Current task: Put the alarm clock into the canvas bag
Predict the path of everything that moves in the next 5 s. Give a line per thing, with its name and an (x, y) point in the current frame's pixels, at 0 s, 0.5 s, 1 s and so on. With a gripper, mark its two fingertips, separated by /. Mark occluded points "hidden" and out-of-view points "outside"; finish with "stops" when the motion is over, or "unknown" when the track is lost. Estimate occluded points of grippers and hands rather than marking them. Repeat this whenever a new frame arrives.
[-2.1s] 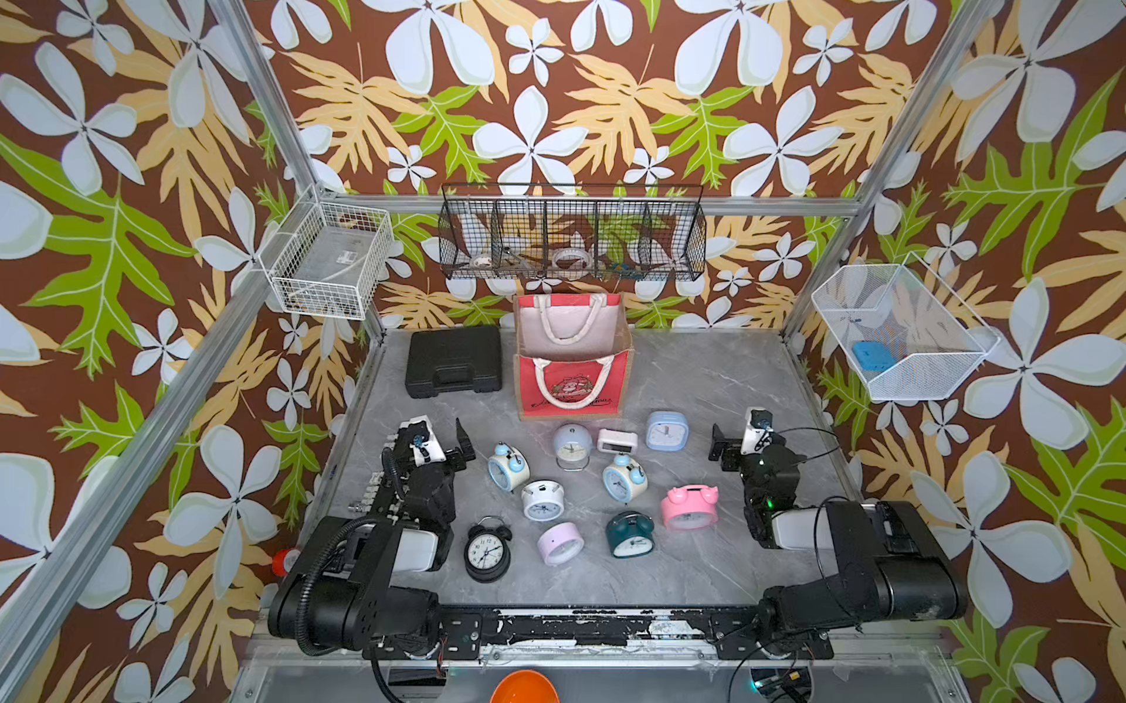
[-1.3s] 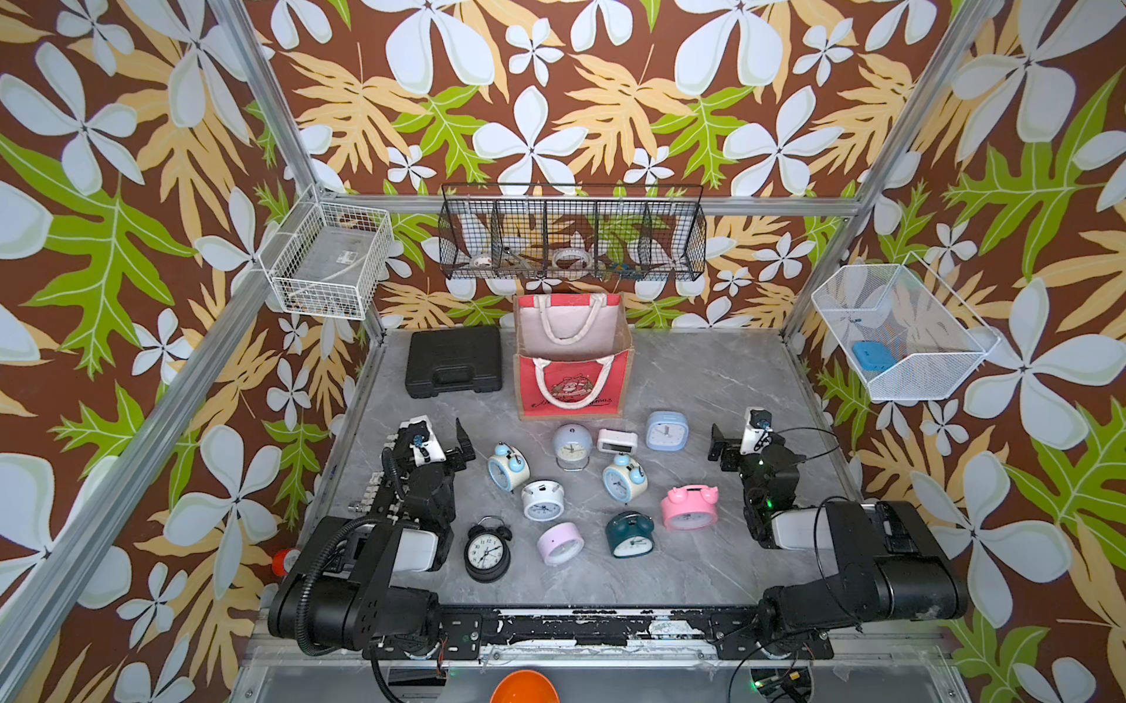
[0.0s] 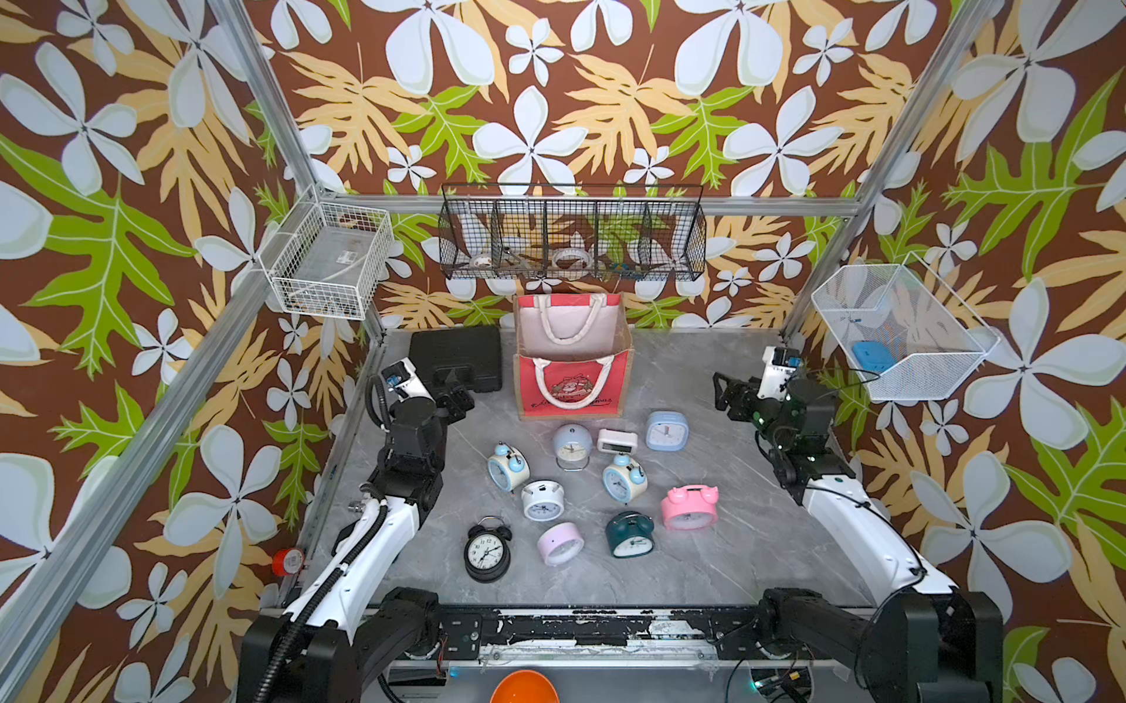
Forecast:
red and tan canvas bag: (572, 357) (572, 357) (572, 357) (572, 357) (535, 348) (500, 365) (502, 386) (497, 396) (502, 397) (512, 397) (515, 397)
cream and blue twin-bell alarm clock: (509, 467) (509, 467) (509, 467) (509, 467) (509, 467) (509, 468) (509, 470) (510, 473) (522, 474) (545, 472) (562, 473)
robot's left gripper: (416, 388)/(453, 371) (459, 347)/(492, 337) (496, 311)/(526, 307) (513, 322)/(520, 321) (493, 300)/(493, 300) (447, 333)/(447, 333) (433, 365)/(433, 365) (434, 383)/(434, 383) (442, 408)/(442, 408) (472, 426)/(474, 425) (443, 379)/(469, 376)
robot's right gripper: (716, 374)/(749, 379) (654, 372)/(681, 372) (650, 381)/(678, 381) (653, 383)/(681, 383) (654, 383)/(682, 383) (642, 387)/(669, 386) (541, 399)/(576, 398) (533, 385)/(552, 390) (543, 383)/(544, 383) (565, 378)/(566, 378) (553, 369)/(580, 371)

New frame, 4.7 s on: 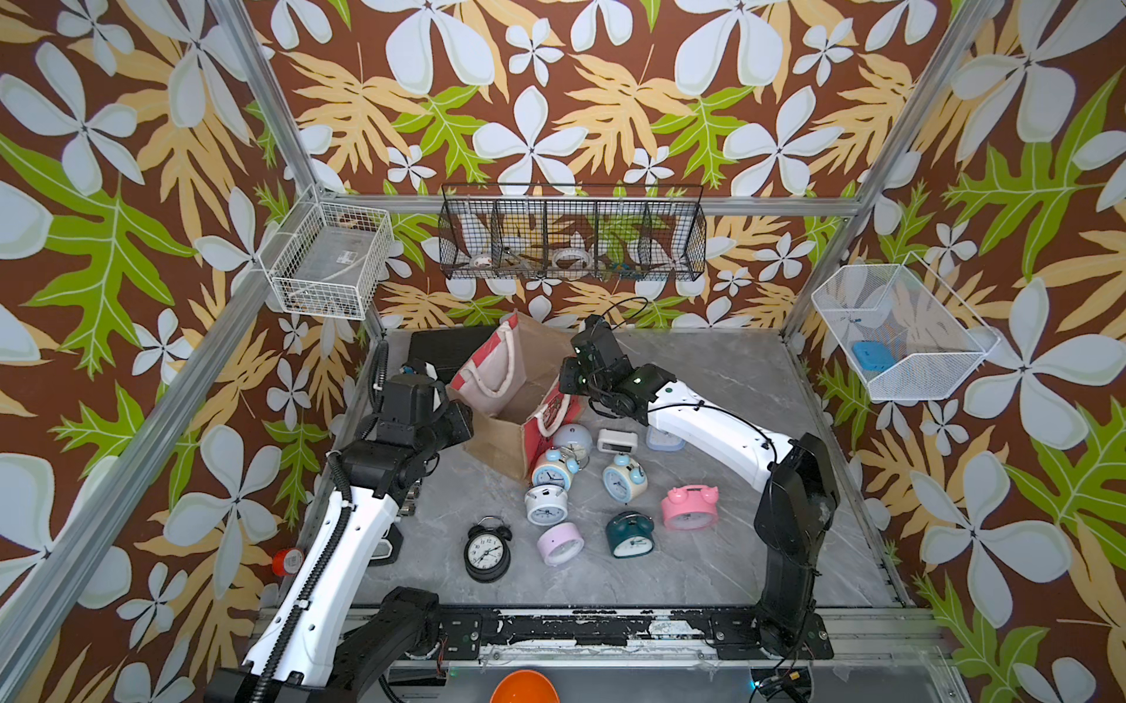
red and tan canvas bag: (515, 397) (515, 397) (515, 397) (510, 402) (504, 409) (497, 415) stops
cream and blue twin-bell alarm clock: (554, 471) (568, 474) (581, 477) stops
robot's left gripper: (452, 416)/(469, 410) (450, 360)/(475, 362) (468, 336)/(492, 343) (467, 385)/(472, 386) (449, 393)/(463, 393) (450, 374)/(466, 375) (457, 390)/(466, 391) stops
robot's right gripper: (560, 369)/(573, 371) (549, 374)/(577, 375) (542, 386)/(564, 386) (537, 387)/(546, 387) (529, 393)/(548, 391) (540, 379)/(566, 374) (587, 400)/(614, 393) (644, 413)/(689, 412) (642, 411)/(682, 398) (658, 424)/(676, 393) (659, 445)/(668, 422)

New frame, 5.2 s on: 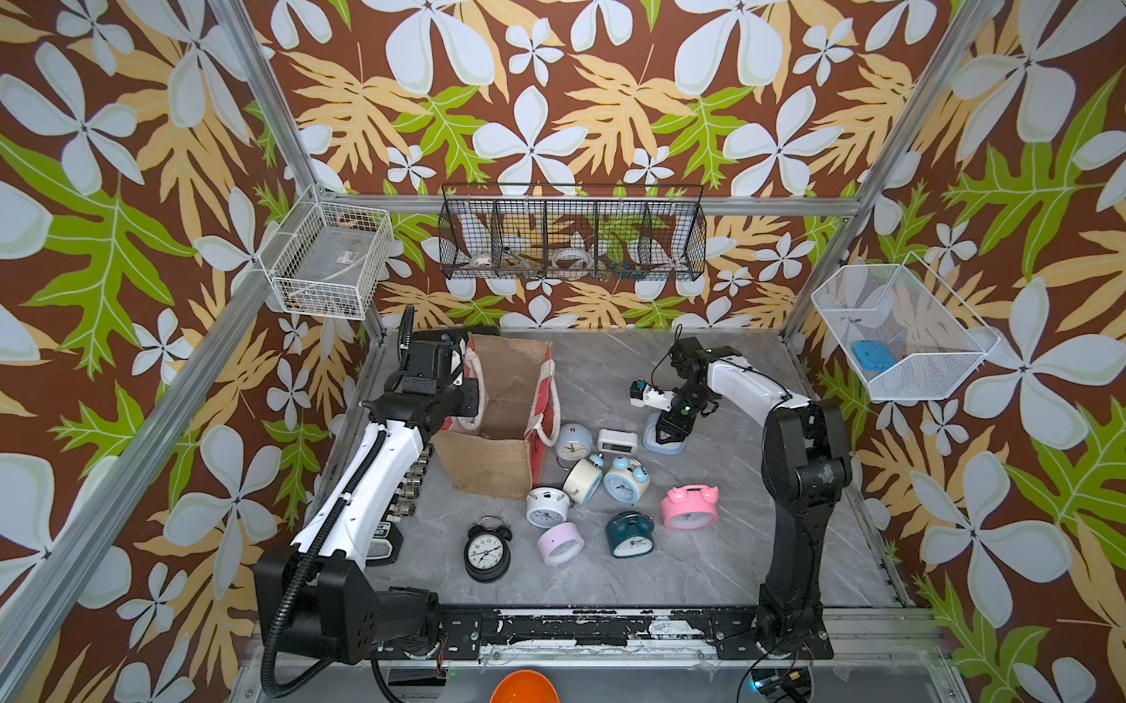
pale blue square alarm clock: (665, 432) (663, 431) (632, 376) (548, 357) hidden hidden hidden (530, 409) stops
robot's left gripper: (465, 391)/(465, 391) (463, 391)/(464, 391) (464, 390)/(464, 390) (471, 390)/(471, 390) (480, 390)/(480, 390) stops
robot's right gripper: (659, 442)/(666, 425) (660, 435)/(664, 425) (627, 381)/(635, 370) (521, 346)/(533, 338) (500, 365)/(515, 362) (504, 386)/(518, 386) (509, 401)/(523, 401) (503, 383)/(530, 384) (508, 352)/(538, 352) (568, 387)/(597, 372) (657, 478)/(665, 442)

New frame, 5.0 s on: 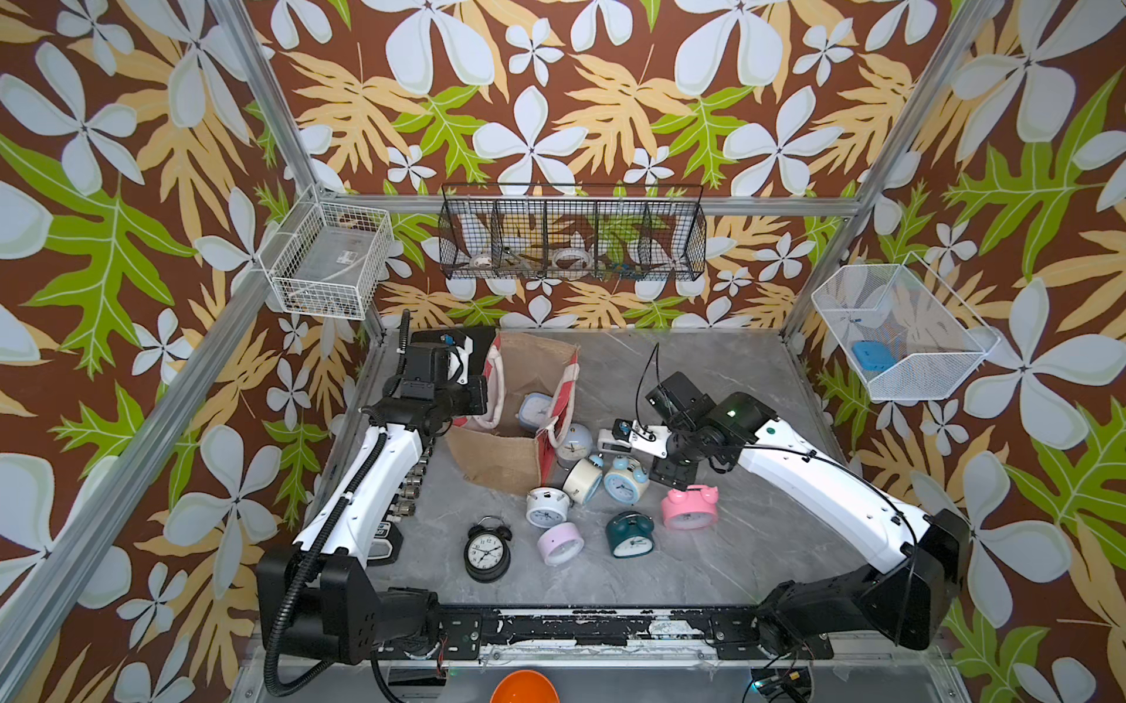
pink twin-bell alarm clock: (690, 508) (690, 508) (690, 508) (687, 503) (661, 451) (597, 393) (537, 378) (528, 401) (517, 417) hidden (510, 416)
robot's right gripper: (657, 478)/(665, 442) (684, 513)/(689, 471) (683, 527)/(688, 491) (684, 516)/(687, 498) (673, 472)/(678, 455) (601, 407)/(611, 391) (521, 368)/(536, 359) (506, 401)/(521, 396) (502, 422)/(516, 418) (506, 433)/(526, 426) (500, 411)/(531, 401)

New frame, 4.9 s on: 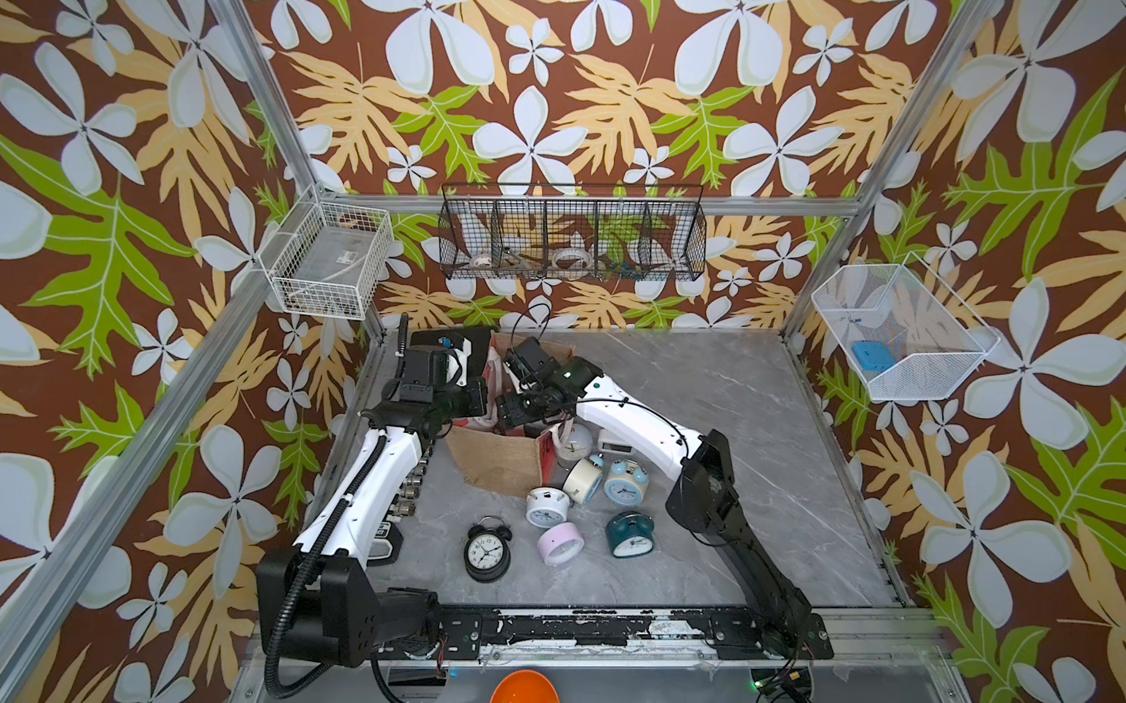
black twin-bell alarm clock: (487, 552) (487, 552) (487, 552) (487, 552) (487, 552) (486, 552) (483, 546) (480, 513) (493, 440) (505, 387) (509, 392)
robot's right gripper: (499, 417)/(531, 407) (511, 390)/(542, 377) (528, 465)/(545, 431) (500, 557)/(507, 504) (484, 577)/(487, 525) (481, 577)/(484, 531) (483, 570)/(486, 529) (474, 542)/(480, 495) (479, 460)/(495, 415) (493, 393)/(520, 364) (498, 391)/(526, 373)

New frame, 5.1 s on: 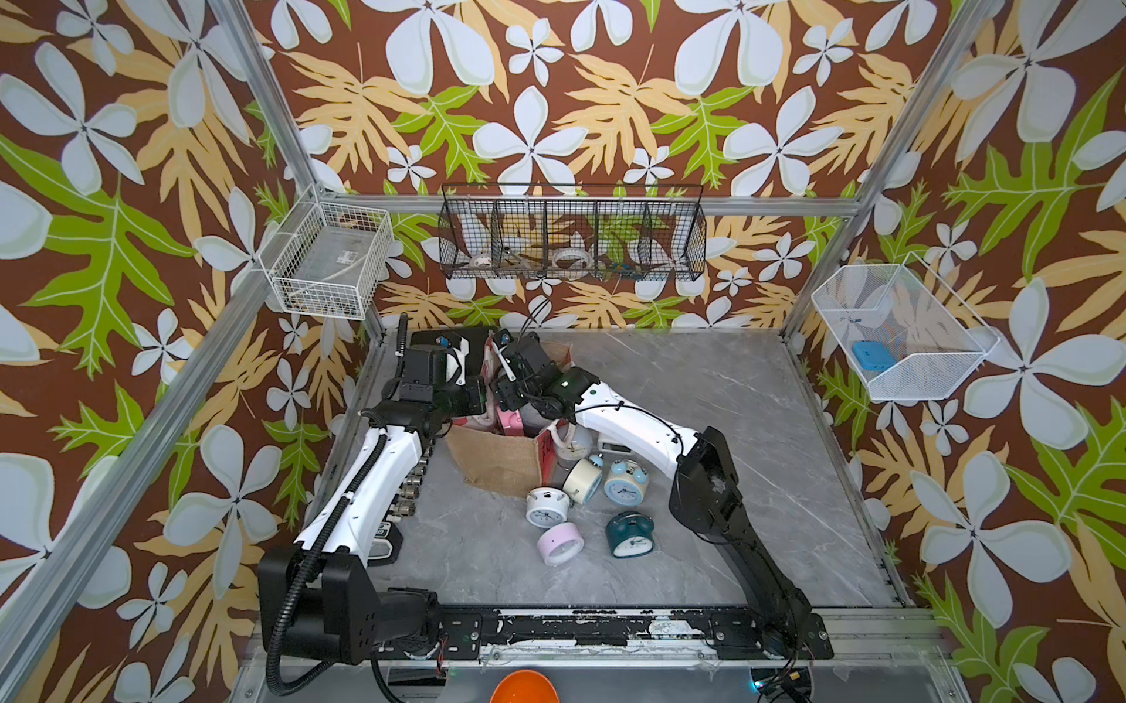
robot's right gripper: (495, 388)/(524, 371) (498, 394)/(527, 379) (499, 397)/(535, 377) (496, 378)/(535, 359) (513, 368)/(553, 348) (574, 388)/(613, 373) (597, 442)/(618, 412) (578, 449)/(583, 414) (569, 458)/(571, 428) (569, 453)/(570, 433) (577, 449)/(579, 431)

